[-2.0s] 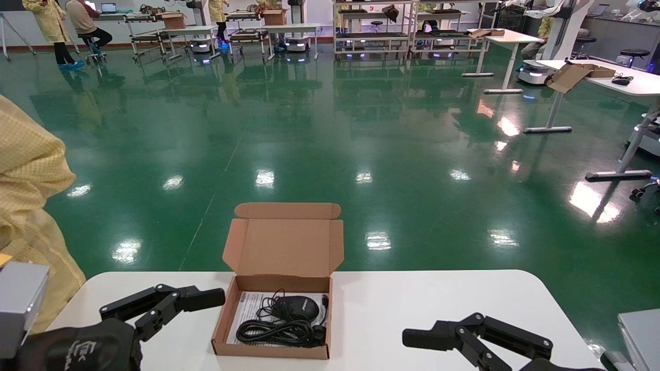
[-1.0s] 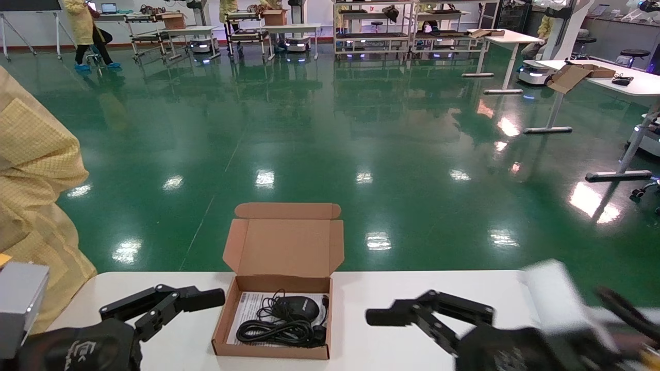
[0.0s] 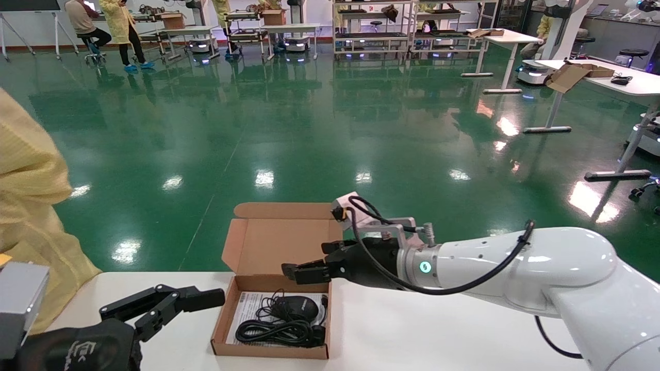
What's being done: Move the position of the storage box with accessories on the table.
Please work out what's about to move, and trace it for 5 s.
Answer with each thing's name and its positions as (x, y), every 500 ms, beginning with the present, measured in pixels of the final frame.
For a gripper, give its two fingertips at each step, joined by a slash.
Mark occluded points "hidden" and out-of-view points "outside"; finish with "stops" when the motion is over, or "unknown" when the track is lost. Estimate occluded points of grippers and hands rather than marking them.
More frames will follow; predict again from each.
open cardboard box with accessories: (278, 281) (278, 281) (278, 281) (278, 281) (278, 281) (278, 281) (278, 281) (278, 281) (273, 288) (272, 291) (290, 252)
robot's right gripper: (299, 275)/(329, 257) (323, 269)/(354, 266) (324, 292)/(357, 293) (314, 316)/(347, 317) (314, 317)/(348, 318) (315, 324)/(349, 326) (315, 327)/(347, 329) (319, 327)/(343, 328) (324, 328)/(334, 328) (332, 321)/(334, 322) (348, 282)/(350, 282)

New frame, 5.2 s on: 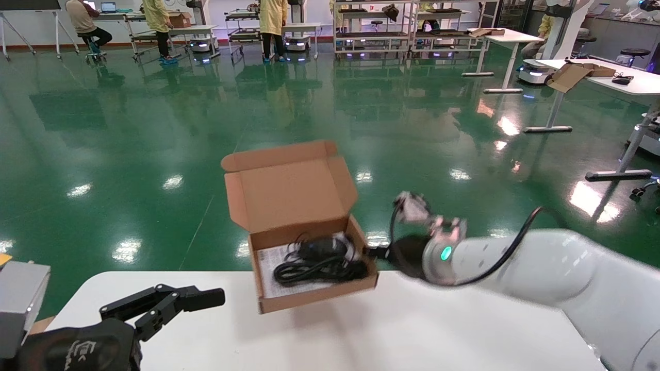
open cardboard box with accessories: (300, 227) (385, 163) (446, 170) (470, 214) (481, 242) (494, 262) (503, 270) (502, 275) (502, 275) (507, 282) (509, 284)
robot's right gripper: (366, 254)/(368, 254) (435, 198)/(437, 198) (504, 199)/(506, 199) (533, 240)/(535, 240) (548, 274)/(550, 274) (563, 293)/(565, 293) (575, 305)/(577, 305) (571, 304)/(574, 304) (574, 307)/(576, 307) (577, 315)/(580, 315) (577, 308)/(587, 307)

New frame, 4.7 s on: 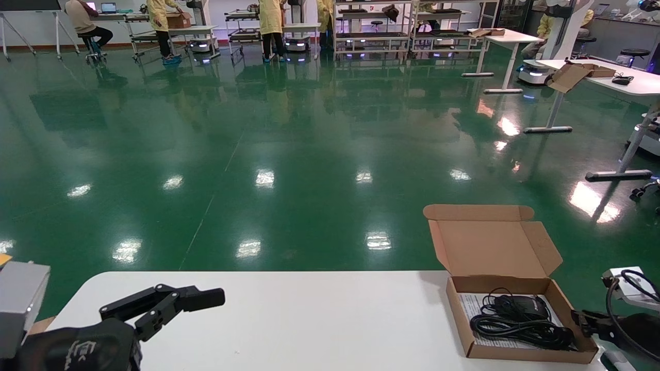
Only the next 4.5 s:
robot's right gripper: (580, 316)/(584, 316) (568, 291)/(584, 290) (540, 227)/(571, 229) (519, 197)/(553, 203) (479, 208)/(508, 210) (439, 224)/(463, 216) (415, 273)/(434, 242) outside/(416, 326) outside outside

